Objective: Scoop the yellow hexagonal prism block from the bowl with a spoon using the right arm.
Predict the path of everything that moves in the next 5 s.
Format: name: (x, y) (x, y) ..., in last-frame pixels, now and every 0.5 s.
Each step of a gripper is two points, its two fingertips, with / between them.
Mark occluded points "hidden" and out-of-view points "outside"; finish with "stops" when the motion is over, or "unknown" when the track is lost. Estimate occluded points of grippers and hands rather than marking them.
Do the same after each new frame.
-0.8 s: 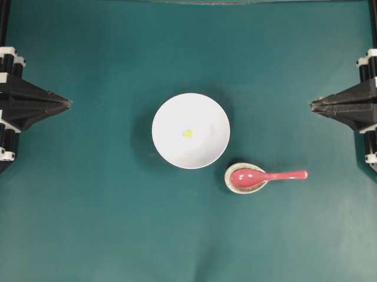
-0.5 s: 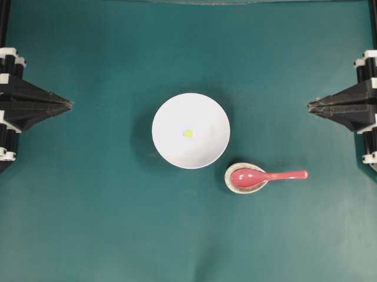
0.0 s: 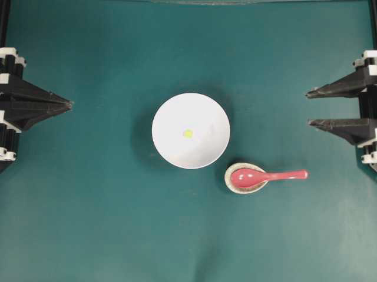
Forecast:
red spoon: (262, 177) (262, 177) (262, 177) (262, 177) (262, 177) (262, 177) (262, 177) (262, 176) (260, 172) (250, 156) (238, 137)
robot's right gripper: (316, 133)/(312, 86) (291, 159)/(285, 117) (276, 180)/(269, 143) (281, 193)/(275, 157) (279, 192)/(275, 158) (279, 193)/(276, 160) (279, 193)/(276, 161) (279, 186)/(277, 165) (277, 183)/(275, 161) (272, 167)/(272, 145) (255, 144)/(255, 122)

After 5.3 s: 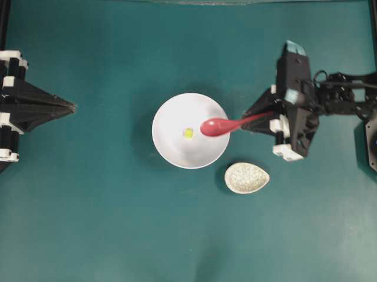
red spoon: (231, 125) (217, 127) (210, 130) (209, 129) (202, 129) (192, 128) (186, 124) (184, 121) (183, 119) (187, 115) (197, 105)
yellow hexagonal block: (188, 134) (188, 134) (188, 134) (186, 133) (178, 131) (169, 129) (163, 125) (161, 122) (160, 120) (163, 116) (171, 105)
robot's right gripper: (245, 133)/(246, 111) (229, 132)/(229, 112) (224, 135)/(225, 115) (223, 137)/(224, 117) (213, 136)/(214, 117) (201, 133)/(202, 113) (198, 131)/(199, 110) (194, 127)/(196, 107) (192, 126)/(194, 105) (197, 124)/(199, 103) (213, 117)/(216, 94)

